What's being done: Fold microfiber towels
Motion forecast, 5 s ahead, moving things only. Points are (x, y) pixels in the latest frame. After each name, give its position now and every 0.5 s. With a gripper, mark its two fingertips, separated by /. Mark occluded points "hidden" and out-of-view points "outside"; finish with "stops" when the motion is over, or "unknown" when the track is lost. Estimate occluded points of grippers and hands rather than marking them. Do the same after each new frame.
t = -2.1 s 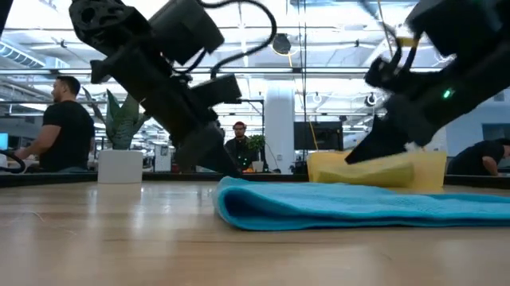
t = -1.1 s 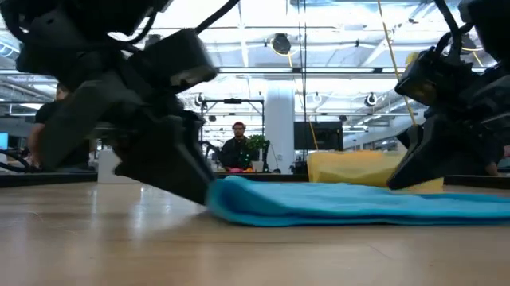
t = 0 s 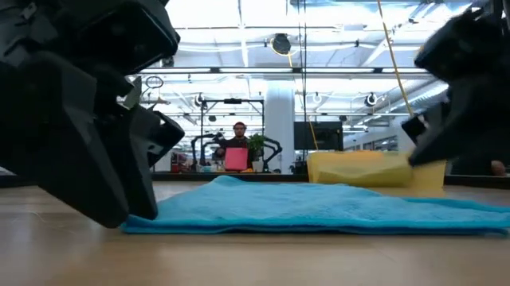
blue microfiber towel: (311, 209) (311, 209) (304, 207) (304, 207) (307, 207) (311, 198) (311, 191) (308, 188) (310, 176) (314, 188) (318, 174)
robot's left gripper: (146, 221)/(121, 222) (171, 207)/(155, 209) (175, 149)/(158, 156) (131, 171)/(79, 196) (175, 205)/(142, 227) (221, 160)/(220, 161) (213, 140)/(212, 140) (201, 140)/(201, 140) (193, 137)/(192, 138) (173, 142)/(153, 147) (190, 208)/(141, 248)
robot's right gripper: (407, 187)/(407, 187) (411, 216)/(411, 216) (412, 92)/(412, 92) (384, 111)/(384, 111) (408, 121)/(407, 121) outside/(461, 213) (494, 242)/(434, 208) (432, 253)/(401, 229) (435, 238)/(430, 235) (425, 196)/(424, 196) (425, 200)/(424, 199)

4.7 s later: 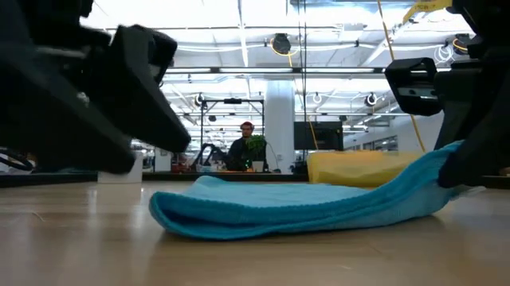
blue microfiber towel: (315, 201) (320, 157) (326, 112) (311, 149) (302, 169) (303, 179) (303, 173) (303, 163) (295, 174) (294, 176) (303, 180)
robot's left gripper: (179, 146)/(127, 162) (186, 215)/(157, 239) (148, 13)/(145, 11) (214, 62)/(213, 62) (199, 113)/(199, 113) (201, 141)/(202, 142) (201, 105)/(201, 105) (193, 78)/(193, 78) (182, 147)/(183, 147) (201, 146)/(202, 146) (206, 150)/(207, 150)
robot's right gripper: (427, 202)/(426, 201) (426, 200)/(424, 199) outside (366, 107)/(366, 107) (342, 139)/(342, 139) (340, 169)/(339, 169) (355, 142)/(355, 142) (369, 94)/(369, 94) (331, 178)/(331, 178) (334, 148)/(334, 148) (333, 173)/(333, 173)

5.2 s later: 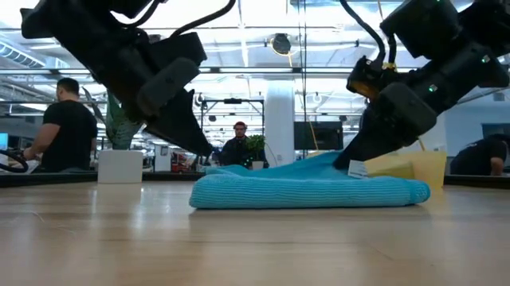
blue microfiber towel: (308, 185) (317, 176) (312, 189) (304, 191) (301, 193) (291, 194) (281, 195) (287, 196) (317, 194) (322, 194) (321, 195)
robot's left gripper: (203, 154)/(208, 155) (232, 165)/(237, 162) (214, 203)/(216, 203) (228, 155)/(235, 153) (200, 183)/(206, 185) (221, 156)/(227, 157) (188, 196)/(193, 197) (225, 162)/(232, 161) (203, 159)/(209, 155) (230, 126)/(222, 131) (248, 141)/(232, 160)
robot's right gripper: (333, 177)/(333, 177) (334, 159)/(334, 159) (346, 163)/(348, 161) (341, 144)/(332, 150) (360, 189)/(352, 189) (373, 164)/(363, 168) (375, 207)/(371, 206) (366, 180)/(360, 183) (343, 186)/(341, 184) (417, 145)/(400, 145) (455, 148)/(409, 144)

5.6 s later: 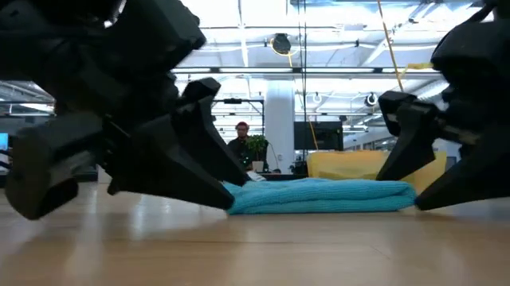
blue microfiber towel: (320, 195) (321, 194) (327, 192) (338, 161) (331, 143) (287, 150) (263, 156) (256, 165) (252, 174) (267, 176) (287, 176)
robot's left gripper: (243, 183)/(229, 204) (245, 178)/(224, 205) (246, 205)/(239, 218) (249, 149)/(248, 150) (276, 91)/(276, 91) (253, 77)/(253, 76) (222, 102)/(222, 101) (160, 170)/(160, 170) (171, 181)/(171, 182) (201, 178)/(201, 178) (183, 191)/(183, 191)
robot's right gripper: (410, 221)/(377, 199) (390, 219)/(373, 205) (385, 215)/(383, 214) (479, 165)/(477, 165) (406, 103)/(405, 104) (347, 129)/(347, 130) (318, 110)/(318, 111) (282, 133)/(282, 133) (250, 141)/(250, 141) (240, 162)/(242, 163) (255, 119)/(258, 129)

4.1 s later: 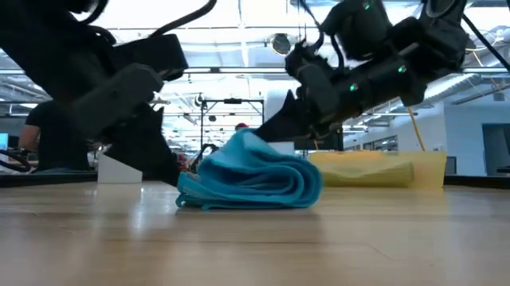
blue microfiber towel: (251, 176) (271, 176) (291, 176) (307, 176) (307, 176) (309, 176) (318, 175) (326, 174) (331, 176) stops
robot's left gripper: (182, 183)/(182, 184) (201, 178)/(201, 178) (190, 198)/(190, 198) (329, 203)/(329, 204) (300, 148)/(301, 148) (252, 192)/(252, 192) (277, 192)/(278, 192) (316, 181)/(317, 181) (328, 179)/(329, 179) (311, 94)/(312, 93) (287, 138)/(288, 138)
robot's right gripper: (249, 147)/(249, 147) (240, 163)/(242, 164) (266, 116)/(267, 127) (366, 115)/(354, 128) (339, 150)/(333, 152) (298, 176)/(300, 169) (305, 169)/(305, 168) (310, 121)/(310, 121) (317, 174)/(317, 174) (330, 166)/(320, 163) (324, 135)/(318, 136)

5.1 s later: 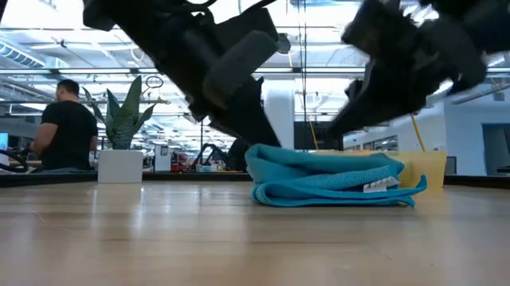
blue microfiber towel: (328, 178) (332, 186) (339, 184) (345, 183) (346, 183) (347, 183) (347, 182) (348, 179) (349, 176) (353, 176) (361, 180)
robot's left gripper: (278, 149)/(279, 149) (277, 195)/(277, 195) (295, 143)/(296, 143) (295, 147)/(296, 147) (247, 165)/(248, 166) (258, 174)/(269, 179) (265, 175)/(277, 178) (267, 174)/(277, 176) (266, 175)/(276, 177) (255, 186)/(264, 189) (254, 184)/(263, 188)
robot's right gripper: (322, 145)/(320, 146) (355, 196)/(354, 196) (344, 139)/(343, 140) (371, 205)/(369, 204) (365, 148)/(363, 149) (364, 144)/(363, 144) (360, 117)/(353, 117) (313, 171)/(300, 152) (303, 184)/(300, 178) (317, 136)/(316, 135) (308, 165)/(307, 165)

